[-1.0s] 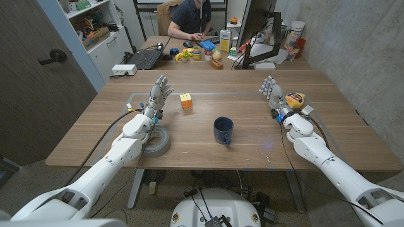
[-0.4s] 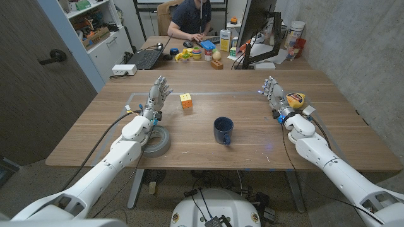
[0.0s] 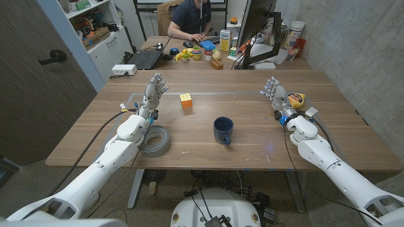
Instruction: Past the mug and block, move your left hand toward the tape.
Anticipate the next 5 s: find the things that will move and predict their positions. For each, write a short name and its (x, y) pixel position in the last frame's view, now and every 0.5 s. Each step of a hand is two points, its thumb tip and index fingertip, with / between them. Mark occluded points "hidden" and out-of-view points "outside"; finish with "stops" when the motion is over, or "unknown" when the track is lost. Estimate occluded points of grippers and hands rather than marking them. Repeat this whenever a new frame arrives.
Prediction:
left robot hand: (169, 88)/(162, 78) (166, 84)/(162, 72) (172, 85)/(170, 72) (180, 86)/(180, 73) (188, 88)/(189, 74) (184, 109)/(189, 90) (178, 121)/(184, 100) (172, 131)/(179, 110) (166, 142)/(174, 120) (160, 149)/(167, 127) (158, 148)/(165, 127)
right robot hand: (261, 92)/(267, 81) (264, 93)/(271, 82) (267, 94)/(274, 84) (271, 95)/(278, 85) (275, 96)/(282, 86) (278, 95)/(286, 85) (280, 93)/(287, 84) stops

